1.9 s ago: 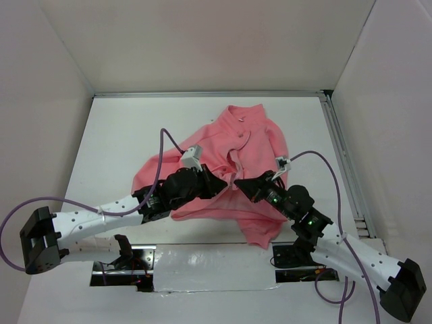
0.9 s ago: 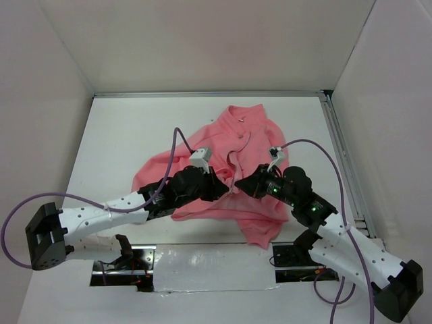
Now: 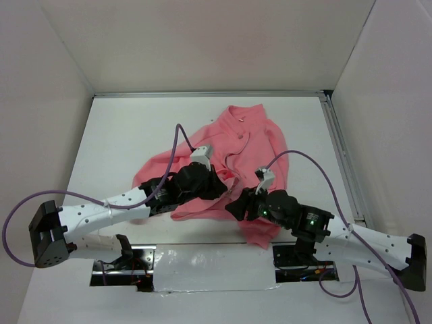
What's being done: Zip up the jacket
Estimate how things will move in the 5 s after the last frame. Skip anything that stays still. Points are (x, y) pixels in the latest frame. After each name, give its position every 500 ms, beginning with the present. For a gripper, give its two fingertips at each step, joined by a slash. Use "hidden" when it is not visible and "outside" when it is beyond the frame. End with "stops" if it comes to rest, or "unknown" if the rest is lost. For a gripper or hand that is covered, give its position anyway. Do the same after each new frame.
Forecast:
robot's left gripper: (226, 187)/(226, 187) (226, 187)/(226, 187) (226, 187)/(226, 187) (227, 186)/(227, 186) (226, 188)/(226, 188) (227, 187)/(227, 187) (228, 183)/(228, 183) (228, 186)/(228, 186) (229, 187)/(229, 187) (231, 186)/(231, 186) (223, 190)/(233, 198)
robot's right gripper: (225, 206)/(235, 202) (220, 200)/(228, 197) (223, 195)/(225, 194) (229, 198)/(229, 198) (230, 202)/(230, 202) (226, 204)/(226, 204) (229, 198)/(230, 197) (225, 202)/(227, 201) (226, 200)/(226, 200) (235, 196)/(235, 196) (231, 199)/(231, 199)

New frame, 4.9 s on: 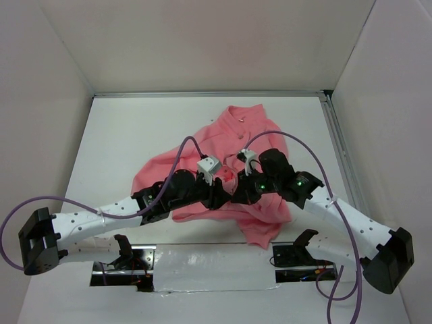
robot's left gripper: (226, 190)/(233, 196) (220, 193)/(231, 198) (220, 195)/(229, 194) (225, 193)/(232, 192) (223, 190)/(233, 186) (221, 186)/(227, 182) (226, 181)/(226, 181) (229, 179)/(229, 179) (230, 179)/(230, 179) (232, 179)/(232, 179) (234, 181)/(234, 181)
robot's right gripper: (231, 200)/(231, 200) (229, 200)/(229, 200) (227, 198)/(227, 198) (227, 197)/(227, 197) (226, 194)/(226, 194) (225, 195)/(225, 195) (224, 196)/(224, 196) (224, 194)/(224, 194) (224, 195)/(225, 194) (228, 192)/(228, 192) (235, 188)/(235, 188)

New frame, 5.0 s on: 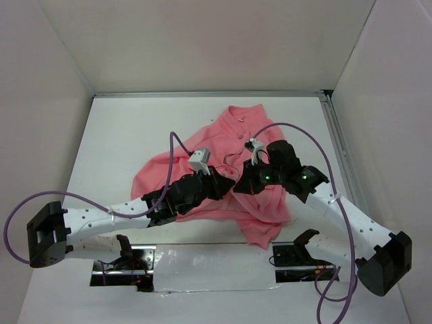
robot's left gripper: (234, 181)/(234, 181) (234, 183)/(234, 183) (219, 189)/(219, 189) (200, 202)/(200, 202) (193, 215)/(193, 215) (180, 216)/(199, 215) (166, 208)/(187, 202) (182, 194)/(202, 195) (213, 182)/(232, 187) (229, 188)/(229, 188) (197, 155)/(197, 155)
robot's right gripper: (235, 189)/(235, 189) (242, 182)/(242, 182) (231, 182)/(231, 182) (225, 173)/(225, 173) (271, 116)/(271, 116) (279, 85)/(299, 91) (315, 78)/(336, 92) (317, 105)/(338, 120) (283, 149)/(301, 162) (285, 150)/(303, 163) (286, 150)/(304, 164)

